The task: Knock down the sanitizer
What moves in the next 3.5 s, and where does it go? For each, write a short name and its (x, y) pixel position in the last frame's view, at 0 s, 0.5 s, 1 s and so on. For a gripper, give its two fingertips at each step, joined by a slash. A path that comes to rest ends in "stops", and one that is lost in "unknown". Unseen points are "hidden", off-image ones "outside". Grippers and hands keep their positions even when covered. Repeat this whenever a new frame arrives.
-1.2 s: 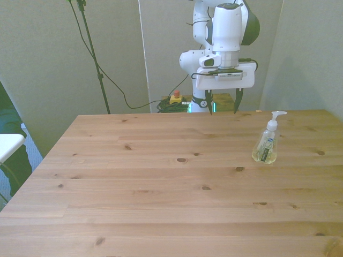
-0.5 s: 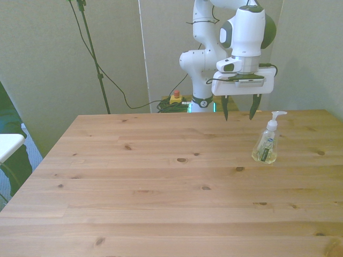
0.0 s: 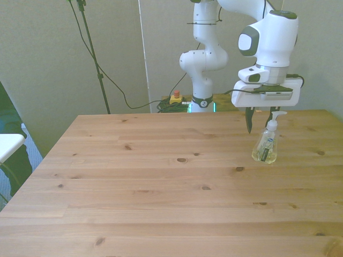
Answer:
clear sanitizer pump bottle: (267, 142) (266, 142) (281, 173) (286, 183) stops
robot gripper: (250, 133)/(264, 133) (259, 139)/(264, 139) (259, 153)/(261, 153) (263, 149)/(264, 149) (259, 141)/(260, 141) (253, 132)/(254, 132) (250, 129)/(252, 129) (246, 127)/(254, 127)

